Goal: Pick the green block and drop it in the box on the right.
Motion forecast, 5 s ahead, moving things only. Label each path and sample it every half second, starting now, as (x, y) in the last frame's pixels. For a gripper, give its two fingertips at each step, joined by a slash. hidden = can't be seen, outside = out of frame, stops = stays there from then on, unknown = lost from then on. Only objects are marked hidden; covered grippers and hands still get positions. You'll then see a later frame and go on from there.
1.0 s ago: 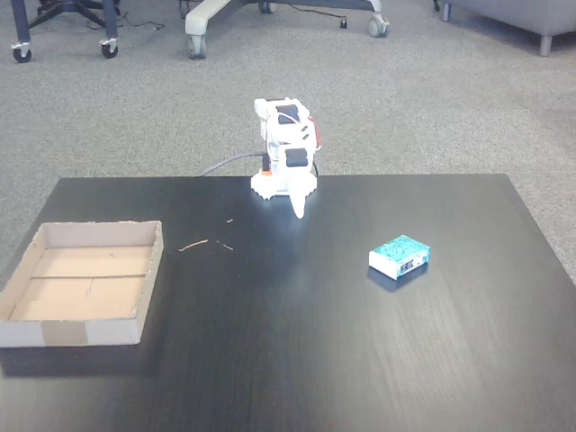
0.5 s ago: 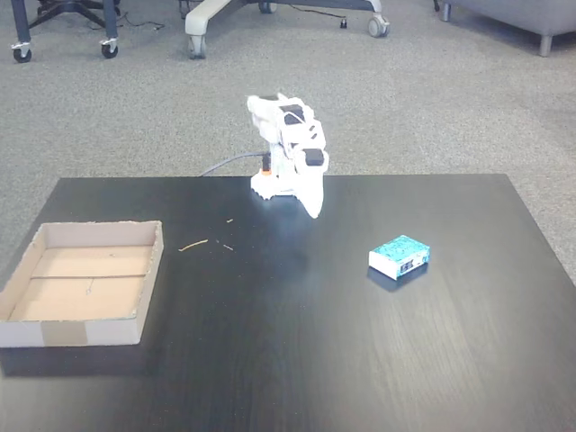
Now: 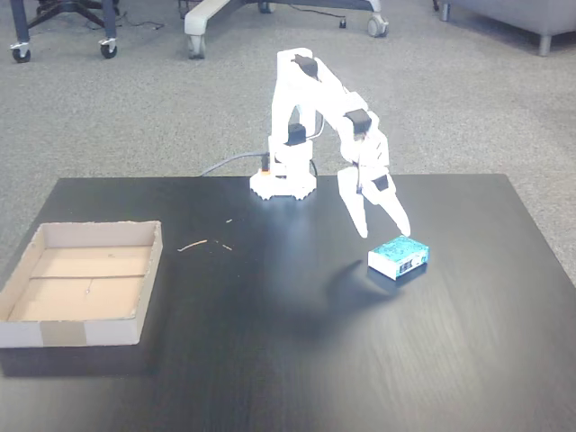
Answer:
green and white block: (399, 257) (398, 256) (365, 250) (215, 233) (93, 227) (86, 263) (94, 283) stops
white robot gripper: (364, 237)/(408, 235) (381, 252)/(423, 257) (354, 247)/(379, 258) (206, 231)/(221, 243) (86, 219)/(94, 230) (104, 208)/(116, 214) (226, 161)/(229, 166) (287, 213)/(288, 215) stops

